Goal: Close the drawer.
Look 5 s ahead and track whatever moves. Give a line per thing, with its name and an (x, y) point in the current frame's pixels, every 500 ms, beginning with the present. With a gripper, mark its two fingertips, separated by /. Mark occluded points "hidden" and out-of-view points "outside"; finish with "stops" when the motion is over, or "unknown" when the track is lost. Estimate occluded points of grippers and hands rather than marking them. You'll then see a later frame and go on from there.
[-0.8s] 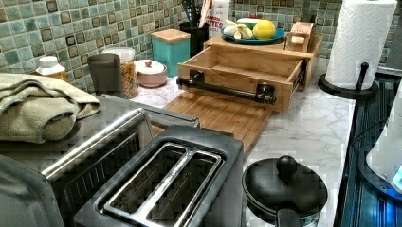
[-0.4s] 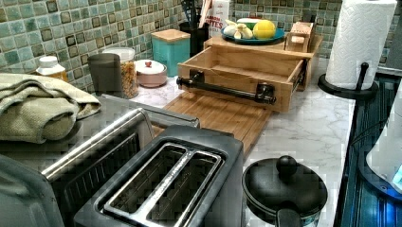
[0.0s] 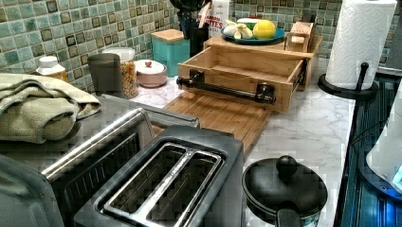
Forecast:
wooden drawer with black handle: (240, 77) (240, 77) (240, 77) (240, 77) (240, 77) (240, 76) (242, 75) (249, 69) (255, 64) (259, 60) (259, 60)
black robot gripper: (188, 39)/(192, 38) (195, 63)/(199, 63) (202, 88)/(206, 88) (204, 101)/(209, 101) (206, 102)/(210, 102) (211, 97)/(215, 97) (214, 94)/(219, 94) (224, 86)/(228, 86) (233, 78)/(237, 78) (239, 72)/(242, 72) (238, 72)/(242, 72)

